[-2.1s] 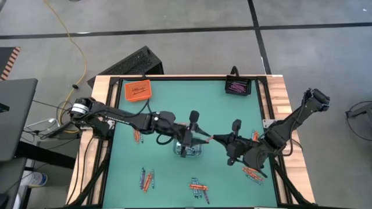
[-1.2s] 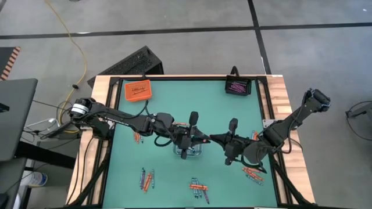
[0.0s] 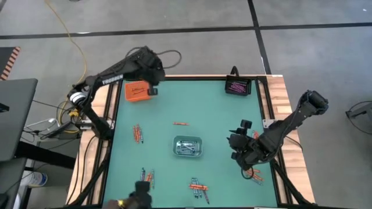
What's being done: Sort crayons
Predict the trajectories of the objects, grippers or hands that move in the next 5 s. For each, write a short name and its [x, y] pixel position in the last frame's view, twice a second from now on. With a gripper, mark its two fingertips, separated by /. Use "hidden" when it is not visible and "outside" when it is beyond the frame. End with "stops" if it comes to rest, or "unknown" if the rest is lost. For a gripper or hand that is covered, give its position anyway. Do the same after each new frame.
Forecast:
robot's left gripper: [159, 81]/[159, 82] [144, 81]/[145, 81] [143, 87]/[143, 88] [142, 88]/[142, 89] [141, 87]/[142, 91] [144, 90]/[146, 94] [160, 98]/[161, 102] [171, 117]/[169, 122] [175, 147]/[172, 152] [176, 168]/[172, 173] [181, 173]/[178, 178]
robot's right gripper: [228, 137]/[230, 130] [237, 133]/[240, 128] [241, 133]/[244, 128] [243, 130]/[248, 126] [252, 133]/[258, 130] [248, 135]/[253, 133] [240, 150]/[245, 147] [216, 174]/[217, 167] [207, 185]/[207, 179] [205, 194]/[205, 188] [207, 195]/[207, 189]

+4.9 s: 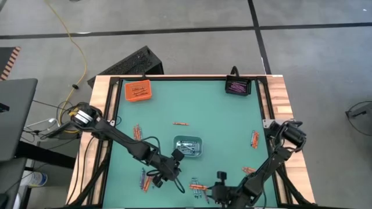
orange crayon: [199, 186] [199, 186] [199, 186] [201, 187] [205, 187] [208, 187] [210, 188] hidden [211, 181] [206, 174] [200, 170]
robot's left gripper: [181, 172]/[177, 178] [183, 174]/[179, 179] [184, 174]/[180, 179] [185, 174]/[181, 180] [185, 174]/[181, 180] [185, 174]/[181, 180] [185, 174]/[181, 180] [184, 172]/[180, 177] [184, 164]/[181, 170] [188, 164]/[185, 170] [195, 162]/[193, 167]
robot's right gripper: [207, 196]/[207, 190] [208, 195]/[208, 189] [207, 194]/[207, 189] [207, 195]/[207, 189] [206, 193]/[207, 188] [211, 190]/[211, 186] [218, 192]/[217, 185] [219, 190]/[218, 187] [217, 186]/[217, 186] [209, 173]/[209, 173] [202, 168]/[202, 168]

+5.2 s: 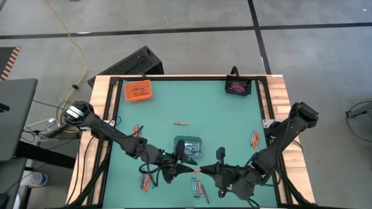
orange crayon: [199, 170] [195, 168] [193, 171] [190, 153] [185, 127] hidden hidden hidden hidden hidden hidden
robot's left gripper: [197, 165]/[194, 171] [197, 170]/[195, 176] [196, 173]/[195, 174] [196, 165]/[196, 165] [169, 98]/[169, 98] [147, 84]/[147, 85] [140, 88]/[141, 88] [140, 89]/[140, 89] [139, 88]/[139, 91] [138, 87]/[139, 90] [143, 82]/[144, 85]
robot's right gripper: [201, 169]/[201, 169] [197, 167]/[197, 167] [196, 168]/[196, 168] [198, 161]/[198, 157] [217, 155]/[220, 146] [225, 161]/[227, 154] [225, 162]/[227, 155] [225, 163]/[228, 156] [226, 163]/[228, 156] [226, 163]/[228, 156] [232, 169]/[234, 162]

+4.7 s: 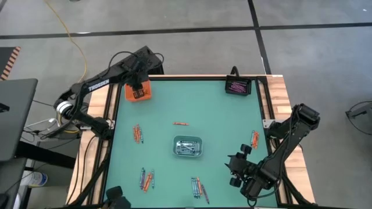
orange crayon: hidden hidden hidden hidden hidden hidden hidden hidden [208, 155] [197, 160] [189, 158]
robot's left gripper: [140, 83]/[141, 86] [147, 89]/[148, 92] [163, 117]/[162, 121] [169, 142]/[168, 146] [169, 150]/[167, 154] [169, 154]/[167, 158] [170, 160]/[168, 164] [180, 164]/[178, 168] [188, 161]/[186, 166] [191, 157]/[190, 161] [192, 157]/[191, 162]
robot's right gripper: [226, 163]/[228, 156] [240, 171]/[242, 165] [259, 174]/[261, 169] [259, 175]/[260, 170] [257, 173]/[258, 169] [258, 170]/[258, 169] [256, 163]/[256, 163] [234, 158]/[234, 158] [208, 155]/[208, 155] [199, 158]/[199, 158] [192, 154]/[192, 154]

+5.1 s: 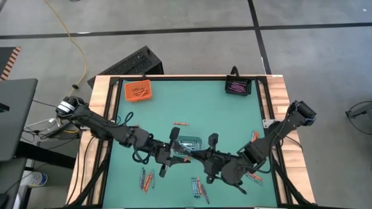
orange crayon: [188, 157] [185, 157] [180, 138] [174, 120] [170, 105] hidden hidden hidden hidden hidden hidden
robot's left gripper: [192, 157]/[191, 162] [192, 158]/[192, 159] [192, 155]/[192, 155] [183, 123]/[183, 124] [169, 100]/[169, 101] [162, 90]/[162, 91] [151, 84]/[151, 84] [146, 85]/[146, 85] [144, 87]/[144, 88] [139, 87]/[140, 91] [142, 91]/[144, 95]
robot's right gripper: [191, 153]/[191, 153] [189, 153]/[189, 153] [191, 150]/[192, 145] [202, 145]/[204, 137] stops

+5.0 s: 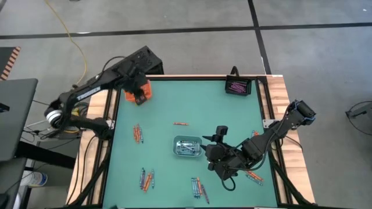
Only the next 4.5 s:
robot's left gripper: [142, 91]/[144, 95] [141, 113]/[143, 117] [131, 126]/[133, 130] [132, 129]/[135, 132] [132, 127]/[136, 129] [131, 126]/[135, 128] [132, 127]/[136, 129] [134, 128]/[136, 129] stops

